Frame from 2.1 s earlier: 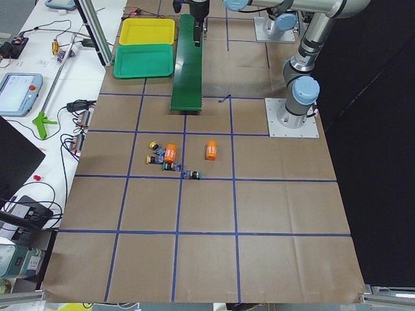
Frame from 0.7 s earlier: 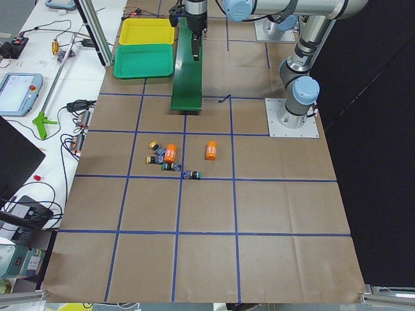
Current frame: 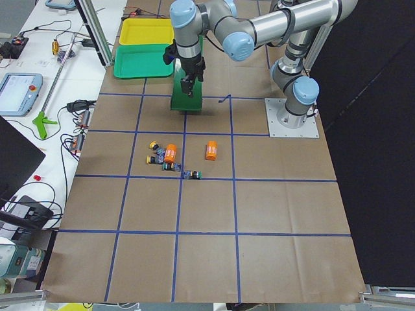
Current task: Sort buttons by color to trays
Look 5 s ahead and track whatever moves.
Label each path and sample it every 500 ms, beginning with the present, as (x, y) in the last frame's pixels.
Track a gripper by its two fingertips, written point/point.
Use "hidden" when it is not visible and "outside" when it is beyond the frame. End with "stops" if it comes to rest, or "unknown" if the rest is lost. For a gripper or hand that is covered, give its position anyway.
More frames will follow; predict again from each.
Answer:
orange cylinder: (211, 150) (211, 150) (211, 150) (211, 150) (211, 150) (209, 150) (204, 140) (194, 113) (186, 90) (188, 85) (189, 80)
robot's left gripper: (191, 98)/(201, 83) (192, 120)/(207, 108) (200, 135)/(218, 129) (204, 147)/(223, 145) (202, 151)/(220, 151) (206, 152)/(216, 153) (199, 141)/(209, 141) (185, 111)/(195, 110) (182, 90)/(192, 88) (186, 79)/(195, 78) (186, 84)/(195, 83)

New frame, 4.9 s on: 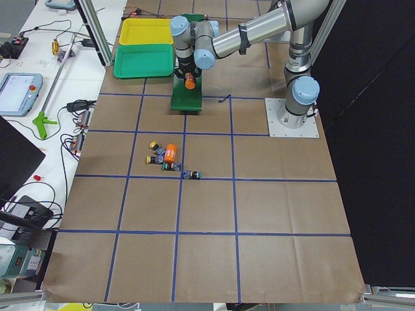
orange cylinder: (189, 80) (189, 80) (189, 79) (190, 73) (190, 66) (190, 60) (190, 54) (191, 49) (191, 43) (191, 37) (192, 32)
yellow push button: (158, 148) (158, 148) (158, 148) (158, 148) (158, 148) (158, 148) (158, 148) (158, 147) (160, 134) (166, 103) (177, 96)
robot's left gripper: (187, 83)/(196, 83) (184, 85)/(194, 85) (177, 92)/(194, 90) (169, 110)/(187, 105) (157, 131)/(174, 124) (147, 142)/(164, 134) (147, 149)/(163, 141) (152, 151)/(161, 146) (156, 136)/(162, 133) (165, 101)/(171, 99) (183, 89)/(189, 89)
robot's right gripper: outside outside outside outside outside outside outside outside outside outside (206, 1)/outside

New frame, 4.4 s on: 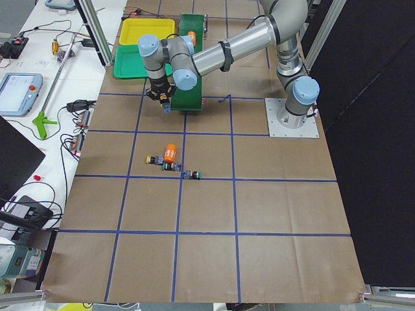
orange cylinder: (191, 38) (192, 33) (192, 28) (192, 23) (193, 19) (193, 14) (193, 11) (193, 9) hidden hidden hidden
yellow push button: (165, 104) (175, 97) (186, 91) (191, 84) (192, 77) (192, 70) (192, 65) (193, 59) hidden hidden hidden
orange cylinder: (170, 153) (170, 153) (170, 153) (170, 153) (170, 153) (170, 153) (170, 153) (169, 154) (172, 130) (176, 106) (180, 89)
robot's left gripper: (163, 105)/(169, 103) (181, 89)/(186, 89) (189, 90)/(195, 89) (177, 92)/(193, 91) (168, 113)/(186, 111) (164, 137)/(182, 138) (161, 149)/(178, 151) (162, 153)/(178, 155) (165, 144)/(174, 145) (170, 109)/(179, 109) (180, 92)/(189, 91)
robot's right gripper: outside (205, 1)/outside (207, 1)/outside (207, 2)/(192, 0) (206, 3)/(191, 3) (206, 4)/(191, 4) (206, 7)/(191, 7) (203, 21)/(188, 21) (200, 34)/(185, 34) (200, 40)/(185, 40) (202, 44)/(188, 44)

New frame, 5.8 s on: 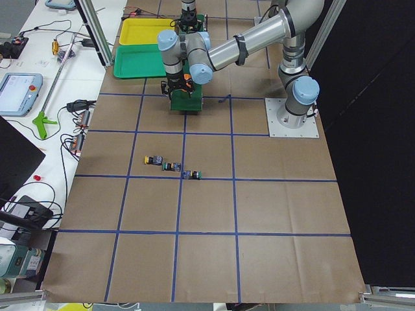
yellow push button: hidden hidden hidden (156, 22) (152, 29) (152, 32) stops
orange cylinder: (187, 79) (188, 74) (188, 68) (188, 63) (188, 57) (188, 51) (189, 47) hidden hidden hidden hidden
green push button: (192, 175) (192, 175) (192, 175) (192, 175) (191, 173) (187, 158) (184, 140) (185, 119) (185, 98) (186, 84) (186, 78)
robot's left gripper: (172, 100)/(190, 98) (172, 130)/(190, 123) (172, 159)/(185, 146) (179, 181)/(186, 165) (185, 179)/(189, 170) (183, 171)/(186, 166) (175, 132)/(181, 128) (176, 97)/(182, 95) (182, 87)/(188, 87) (177, 85)/(190, 83) (171, 107)/(187, 101)
robot's right gripper: (195, 37)/(189, 37) (191, 26)/(185, 26) (176, 18)/(170, 17) (159, 27)/(153, 27) (156, 33)/(149, 33) (161, 23)/(146, 22) (179, 10)/(164, 9) (201, 11)/(186, 10) (202, 10)/(187, 8) (201, 5)/(186, 3) (205, 6)/(189, 5)

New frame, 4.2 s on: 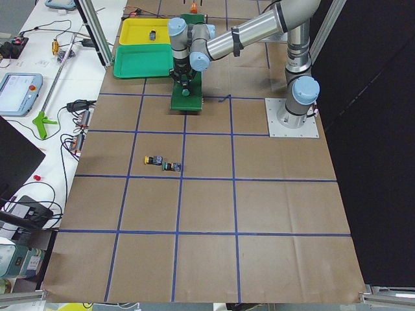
orange cylinder: (193, 8) (193, 8) (193, 8) (193, 8) hidden hidden hidden (202, 8) stops
green push button: (185, 87) (186, 81) (186, 75) (186, 69) (187, 63) (187, 57) (188, 52) (188, 46) hidden hidden hidden
green push button: (171, 167) (171, 167) (171, 167) (171, 167) (171, 167) (171, 167) (171, 147) (171, 119) (178, 104) (184, 90) (189, 82)
robot's left gripper: (182, 86)/(189, 85) (173, 90)/(189, 87) (171, 125)/(187, 116) (172, 157)/(183, 144) (167, 170)/(176, 155) (171, 171)/(176, 162) (171, 164)/(175, 159) (171, 124)/(176, 120) (178, 90)/(184, 87) (186, 87)/(192, 86) (180, 87)/(193, 84)
robot's right gripper: (201, 7)/(186, 5) (203, 5)/(188, 3) (205, 7)/(190, 7) (206, 11)/(191, 11) (205, 12)/(190, 11) (203, 16)/(188, 15) (199, 20)/(185, 20) (196, 30)/(181, 29) (198, 36)/(184, 36) (198, 36)/(185, 36) (192, 31)/(186, 31)

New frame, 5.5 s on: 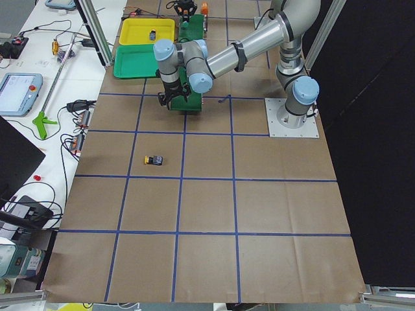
green push button: (185, 21) (173, 30) (161, 40) (151, 48) (152, 52) (152, 55) stops
green push button: hidden hidden hidden (190, 56) (190, 51) (191, 45) hidden hidden hidden hidden hidden
yellow push button: (153, 160) (153, 160) (153, 160) (154, 158) (156, 149) (159, 140) (167, 120) (178, 94) (183, 83) (185, 81) (187, 79)
robot's left gripper: (170, 109)/(186, 102) (160, 144)/(174, 133) (151, 165)/(161, 151) (152, 168)/(160, 154) (154, 165)/(157, 158) (157, 151)/(161, 144) (169, 120)/(175, 116) (176, 91)/(184, 89) (183, 88)/(191, 88) (183, 90)/(192, 90) (179, 84)/(196, 81)
robot's right gripper: (189, 22)/(184, 22) (176, 13)/(171, 13) (156, 33)/(151, 32) (155, 49)/(148, 48) (162, 44)/(148, 41) (180, 27)/(165, 27) (193, 22)/(178, 23) (195, 26)/(181, 27) (197, 29)/(183, 30) (193, 26)/(188, 26) (188, 16)/(183, 16)

